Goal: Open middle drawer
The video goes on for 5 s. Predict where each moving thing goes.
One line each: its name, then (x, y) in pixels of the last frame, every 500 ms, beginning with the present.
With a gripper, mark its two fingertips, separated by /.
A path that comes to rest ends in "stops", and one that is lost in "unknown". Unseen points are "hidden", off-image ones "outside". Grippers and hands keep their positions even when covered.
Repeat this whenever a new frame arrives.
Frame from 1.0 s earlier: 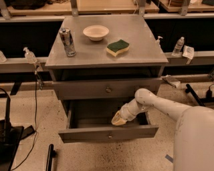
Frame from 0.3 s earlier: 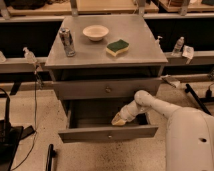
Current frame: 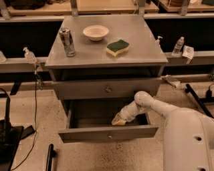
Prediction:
gray wooden drawer with knob: (108, 120) (108, 121) (109, 123) (109, 125) (109, 126) stops
robot gripper: (112, 123)/(113, 125) (113, 125)/(114, 127) (116, 127)/(117, 130) (117, 130)/(118, 133) (118, 132)/(119, 135) (116, 125)/(118, 127) (115, 122)/(117, 125) (115, 123)/(117, 126) (117, 127)/(119, 130) (119, 131)/(120, 134) (119, 131)/(121, 134)

